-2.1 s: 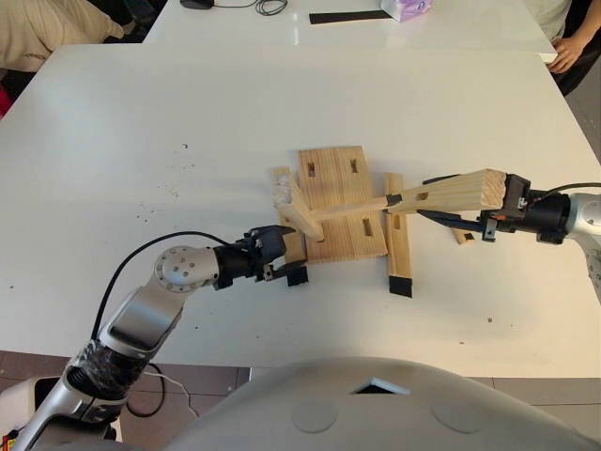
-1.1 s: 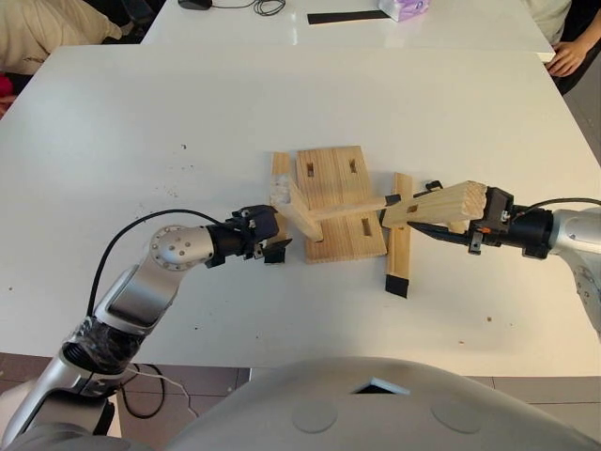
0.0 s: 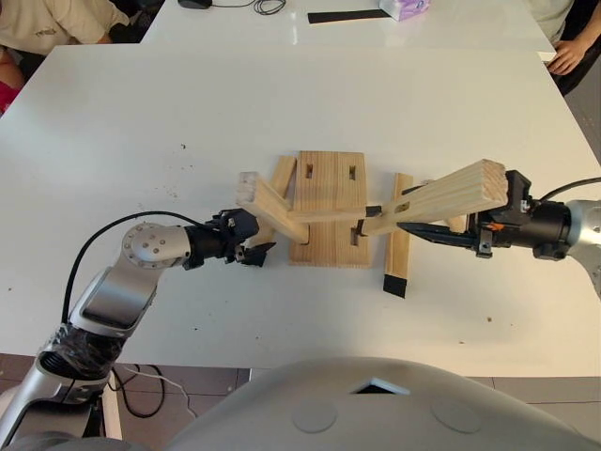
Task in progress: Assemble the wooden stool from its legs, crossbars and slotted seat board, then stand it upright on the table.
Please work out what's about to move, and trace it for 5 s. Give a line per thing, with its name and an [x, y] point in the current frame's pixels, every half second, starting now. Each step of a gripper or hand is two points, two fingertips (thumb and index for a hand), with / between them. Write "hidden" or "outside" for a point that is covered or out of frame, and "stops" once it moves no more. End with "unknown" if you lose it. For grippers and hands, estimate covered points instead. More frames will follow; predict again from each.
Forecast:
slotted wooden seat board: [330, 209] [330, 209] [330, 209] [328, 210] [327, 212] [328, 214] [332, 215] [330, 215] [329, 213] [326, 210] [319, 214]
wooden leg with whitish end: [270, 208] [269, 208] [269, 208] [267, 206] [267, 205] [270, 207] [270, 207] [269, 209] [272, 209] [268, 210] [257, 218]
wooden leg: [435, 199] [423, 210] [421, 208] [415, 208] [411, 209] [409, 212] [406, 210] [404, 209] [402, 206] [397, 207] [389, 213]
short wooden crossbar: [335, 214] [334, 215] [334, 215] [332, 217] [330, 218] [334, 217] [334, 214] [333, 215] [335, 216] [332, 217] [323, 225]
left gripper: [263, 216]/[276, 243] [267, 221]/[282, 248] [265, 219]/[280, 245] [267, 215]/[281, 240] [270, 213]/[282, 236] [274, 214]/[286, 239] [276, 214]/[287, 239] [274, 216]/[286, 241] [276, 216]/[287, 241] [272, 205]/[284, 230] [274, 164]/[281, 193]
right gripper: [402, 193]/[396, 224] [397, 204]/[393, 233] [393, 201]/[390, 230] [387, 203]/[386, 231] [382, 205]/[382, 233] [380, 208]/[382, 237] [380, 206]/[379, 235] [377, 205]/[377, 233] [374, 204]/[374, 231] [370, 204]/[370, 232] [361, 210]/[362, 239]
human hand on the left: [21, 81]/[13, 92] [41, 58]/[30, 70] [85, 34]/[77, 43] [83, 34]/[74, 43] [80, 34]/[69, 42] [67, 36]/[58, 44] [54, 38]/[45, 47] [45, 44]/[34, 52] [43, 54]/[28, 71] stops

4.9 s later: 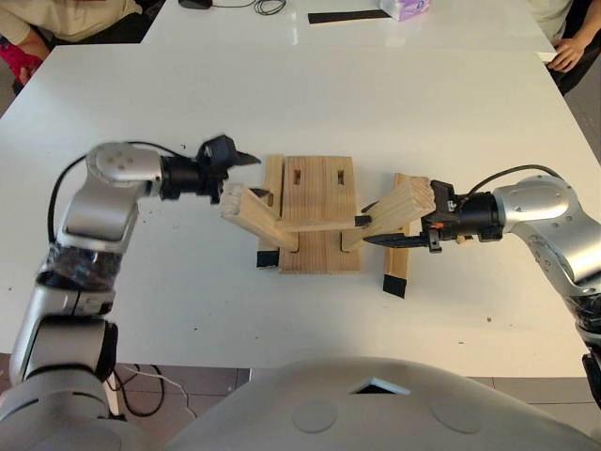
slotted wooden seat board: [319, 214] [317, 215] [315, 216] [314, 217] [314, 217] [315, 216] [316, 215] [316, 213] [315, 212] [306, 217] [307, 214]
wooden leg with whitish end: [257, 218] [256, 219] [253, 221] [250, 223] [250, 223] [250, 220] [253, 218] [259, 217] [262, 218] [249, 229] [254, 221]
wooden leg: [389, 213] [387, 213] [385, 212] [383, 213] [383, 213] [384, 213] [385, 209] [389, 201] [389, 196] [374, 203] [375, 198]
wooden leg: [271, 210] [270, 211] [268, 212] [266, 213] [266, 213] [266, 212] [267, 212] [267, 212] [265, 213] [254, 216] [250, 217]
left gripper: [261, 162]/[270, 193] [325, 172]/[325, 197] [359, 188]/[356, 204] [360, 213]/[356, 224] [328, 190]/[327, 199] [281, 131]/[285, 139] [240, 110]/[253, 118] [210, 147]/[236, 153] [190, 170]/[228, 175] [217, 135]/[256, 145] [167, 131]/[209, 141]
right gripper: [362, 210]/[362, 239] [360, 210]/[361, 239] [358, 210]/[359, 239] [356, 212]/[357, 239] [355, 212]/[357, 239] [356, 211]/[358, 239] [378, 201]/[371, 228] [432, 176]/[404, 202] [466, 151]/[420, 175] [422, 129]/[371, 147] [506, 127]/[447, 137]
human hand on the left: [41, 56]/[25, 73] [40, 56]/[23, 75] [38, 56]/[21, 75] [38, 58]/[21, 76] [41, 56]/[24, 75] [46, 53]/[29, 72] [45, 56]/[29, 73] [34, 67]/[21, 83] [24, 75]/[14, 88] [17, 66]/[8, 77] [20, 70]/[9, 81]

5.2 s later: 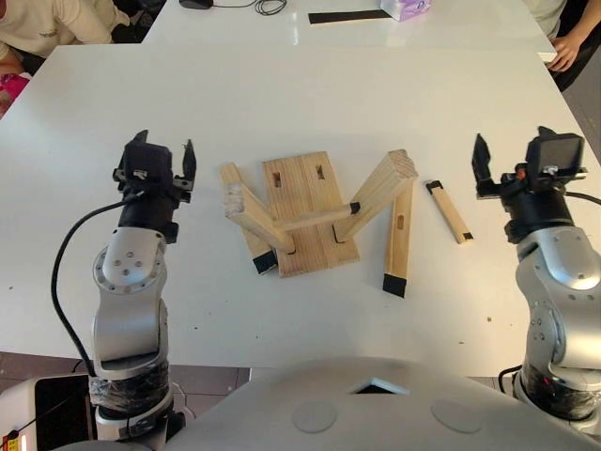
slotted wooden seat board: [307, 213] [308, 214] [308, 214] [307, 214] [307, 214] [309, 217] [319, 226] [320, 220] [314, 204] [308, 198] [298, 233]
wooden leg with whitish end: [256, 218] [254, 217] [251, 216] [250, 216] [251, 217] [258, 222] [286, 239] [311, 230] [333, 204] [353, 178] [364, 152]
wooden leg: [376, 195] [375, 198] [374, 200] [373, 200] [373, 200] [380, 199] [399, 194] [399, 171] [387, 138] [361, 112] [276, 118]
short wooden crossbar: [316, 217] [315, 218] [313, 219] [313, 219] [313, 219] [319, 222] [338, 229] [350, 210] [356, 176] [354, 149] [318, 149]
wooden leg: [248, 218] [247, 218] [247, 219] [215, 225] [213, 232] [213, 232] [213, 232] [213, 232] [213, 232] [212, 233] [204, 236]
wooden leg: [398, 235] [398, 235] [398, 235] [418, 236] [453, 235] stops
short wooden crossbar: [450, 212] [450, 212] [450, 212] [453, 212] [464, 211] stops
left gripper: [147, 130]/[190, 139] [192, 151]/[226, 162] [236, 172]/[263, 185] [214, 186]/[236, 204] [223, 185]/[248, 206] [269, 147]/[293, 171] [294, 138]/[318, 159] [295, 140]/[316, 161] [279, 148]/[295, 172] [274, 162]/[287, 187] [316, 196]/[329, 221]
right gripper: [540, 127]/[478, 133] [470, 156]/[421, 170] [399, 186]/[364, 207] [425, 193]/[391, 213] [445, 188]/[417, 218] [414, 222]/[405, 265] [397, 249]/[396, 292] [387, 245]/[385, 283] [381, 222]/[371, 251] [379, 197]/[364, 218] [398, 163]/[378, 183]
human hand on the left: [21, 71]/[9, 83] outside outside outside [94, 36]/[99, 44] [65, 32]/[59, 42] [60, 11]/[54, 20] [54, 5]/[46, 14] [48, 10]/[35, 18] [52, 15]/[35, 23] [96, 23]/[79, 34]

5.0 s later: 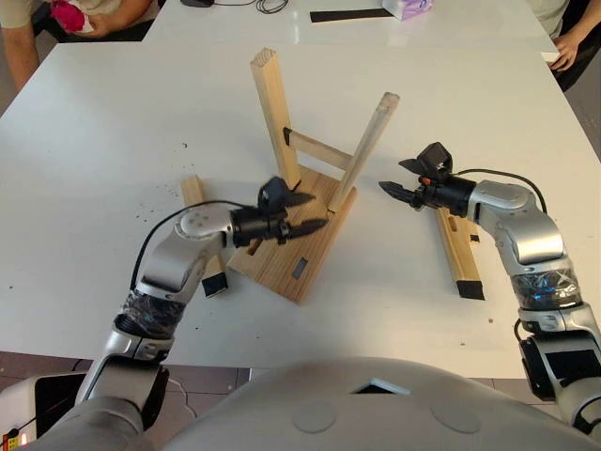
slotted wooden seat board: [298, 233] [297, 233] [306, 234] [336, 236] stops
wooden leg with whitish end: [364, 152] [363, 152] [372, 149] [393, 139] stops
wooden leg: [276, 118] [275, 120] [281, 123] [296, 133] stops
short wooden crossbar: [318, 149] [317, 150] [324, 150] [342, 150] stops
left gripper: [316, 196]/[329, 221] [261, 186]/[276, 211] [256, 194]/[269, 220] [283, 203]/[294, 229] [268, 199]/[285, 221] [264, 199]/[283, 220] [272, 203]/[291, 224] [274, 202]/[293, 224] stops
right gripper: [398, 163]/[378, 183] [408, 190]/[390, 213] [407, 200]/[388, 223] [402, 211]/[384, 233] [464, 188]/[432, 202] [515, 187]/[470, 190] [503, 187]/[460, 191] [498, 190]/[455, 194] [493, 192]/[450, 197] [498, 198]/[455, 202] [493, 211]/[454, 214]
human hand on the left: [96, 23]/[79, 34] [78, 15]/[63, 26] [75, 12]/[68, 25] [77, 15]/[69, 30] outside outside outside outside outside outside outside

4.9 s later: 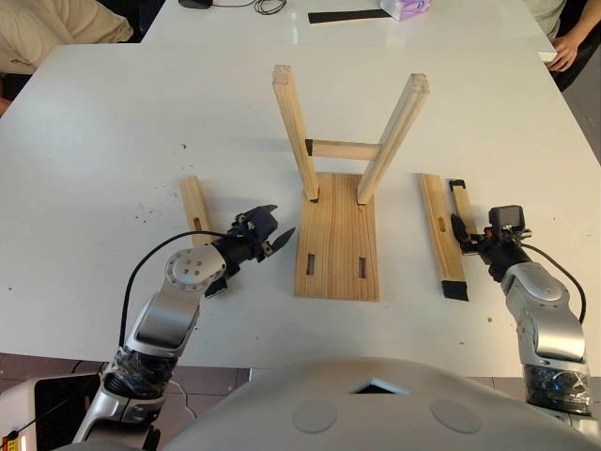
short wooden crossbar: [464, 211] [466, 210] [468, 208] [518, 143] [468, 23] [421, 38] [345, 94] [314, 115] [284, 114] [225, 140] [181, 186]
left gripper: [278, 206]/[296, 227] [276, 203]/[295, 224] [275, 200]/[294, 221] [239, 173]/[262, 191] [266, 56]/[293, 99] [318, 42]/[332, 85] [343, 68]/[358, 109] [356, 90]/[367, 119] [322, 95]/[328, 117] [252, 125]/[257, 144] [201, 177]/[205, 194]
right gripper: [494, 210]/[453, 213] [489, 213]/[458, 215] [484, 216]/[463, 218] [532, 158]/[510, 157] [485, 39]/[463, 50] [447, 49]/[430, 65] [385, 114]/[376, 136] [361, 139]/[355, 166] [367, 145]/[361, 170] [390, 146]/[379, 169] [414, 145]/[396, 165]

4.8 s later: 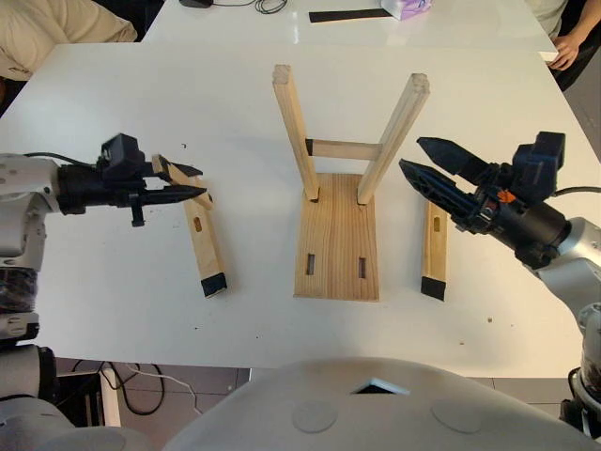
wooden leg: [204, 236] [204, 236] [204, 236] [206, 235] [209, 233] [211, 232] [205, 237] [210, 240] [220, 243] stops
short wooden crossbar: [183, 181] [178, 192] [174, 203] [173, 208] [177, 205] [181, 203] [178, 207] [187, 212] [201, 218] [190, 223] [189, 224]
left gripper: [203, 173]/[208, 190] [197, 183]/[201, 200] [192, 194]/[195, 209] [190, 199]/[193, 214] [194, 196]/[198, 211] [199, 193]/[202, 208] [195, 199]/[198, 213] [203, 211]/[208, 225] [214, 224]/[223, 240] [214, 220]/[225, 242] [203, 163]/[216, 187]
right gripper: [417, 140]/[399, 161] [409, 152]/[391, 172] [401, 164]/[383, 184] [395, 173]/[378, 193] [393, 175]/[377, 196] [387, 179]/[371, 200] [383, 182]/[368, 203] [380, 185]/[366, 206] stops

